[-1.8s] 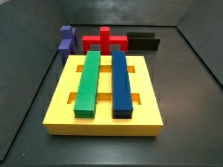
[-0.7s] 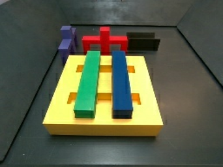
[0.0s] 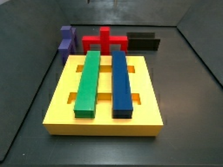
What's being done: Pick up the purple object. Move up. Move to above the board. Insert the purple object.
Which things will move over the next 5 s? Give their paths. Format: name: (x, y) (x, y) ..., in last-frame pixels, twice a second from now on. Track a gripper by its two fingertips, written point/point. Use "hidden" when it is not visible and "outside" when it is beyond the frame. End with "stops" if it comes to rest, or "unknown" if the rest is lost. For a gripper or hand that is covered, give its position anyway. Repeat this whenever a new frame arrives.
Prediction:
robot gripper: (88, 3)/(116, 6) (82, 5)/(106, 10) (77, 6)/(96, 13) (73, 8)/(86, 17) (75, 13)/(79, 23) (75, 19)/(72, 30) (72, 24)/(66, 36) (69, 29)/(64, 41) (69, 31)/(66, 38) stops

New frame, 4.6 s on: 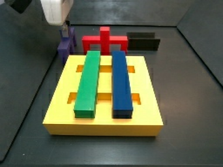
purple three-legged block: (67, 44) (67, 43) (67, 42) (65, 27) (53, 1) (79, 0) (103, 0) (111, 0) (109, 0) (108, 0) (107, 16)
robot gripper: (67, 31)/(65, 37) (67, 31)/(65, 36) (68, 29)/(66, 35) (65, 13)/(63, 18) outside outside outside outside outside outside outside

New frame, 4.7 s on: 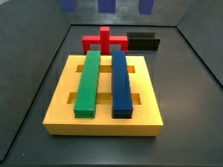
purple three-legged block: (107, 0) (107, 27) (108, 54) (108, 70) (107, 69) (102, 73) (102, 78) (102, 83) (104, 83) (103, 84) (102, 83)
robot gripper: outside outside outside (96, 59)/(119, 57) (94, 59)/(118, 57) (91, 62)/(114, 61) (91, 69)/(113, 68) (90, 77)/(113, 76) (93, 77)/(116, 77) (91, 78)/(114, 77) (91, 77)/(114, 76)

